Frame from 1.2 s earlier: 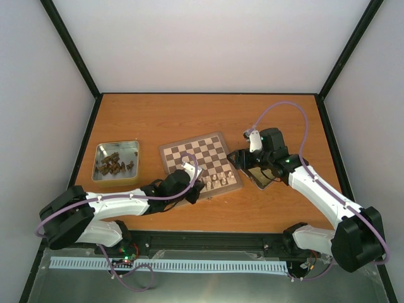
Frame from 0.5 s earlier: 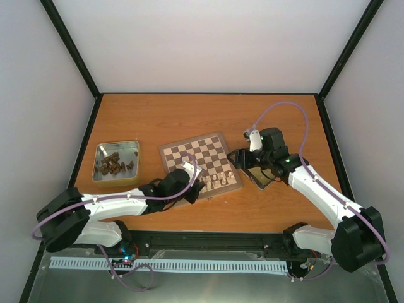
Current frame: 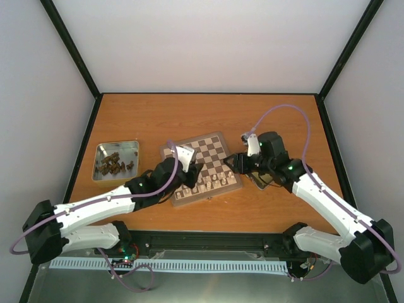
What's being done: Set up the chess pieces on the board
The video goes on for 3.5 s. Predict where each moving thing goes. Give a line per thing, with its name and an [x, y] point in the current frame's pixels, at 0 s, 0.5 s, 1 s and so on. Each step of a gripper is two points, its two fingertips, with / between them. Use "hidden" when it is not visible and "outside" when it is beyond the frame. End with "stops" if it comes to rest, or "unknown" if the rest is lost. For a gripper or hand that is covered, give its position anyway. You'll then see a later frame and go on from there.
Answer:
robot's left gripper: [195, 161]/[203, 165] [172, 146]/[184, 149] [164, 144]/[178, 147] [163, 144]/[177, 147] [163, 145]/[177, 148] [150, 146]/[170, 151] [110, 141]/[138, 145] [82, 142]/[111, 144]
robot's right gripper: [225, 160]/[235, 159] [211, 194]/[218, 192] [205, 196]/[208, 195] [201, 193]/[203, 192] [200, 193]/[203, 192] [216, 178]/[230, 173] [270, 149]/[301, 149] [297, 149]/[329, 153]

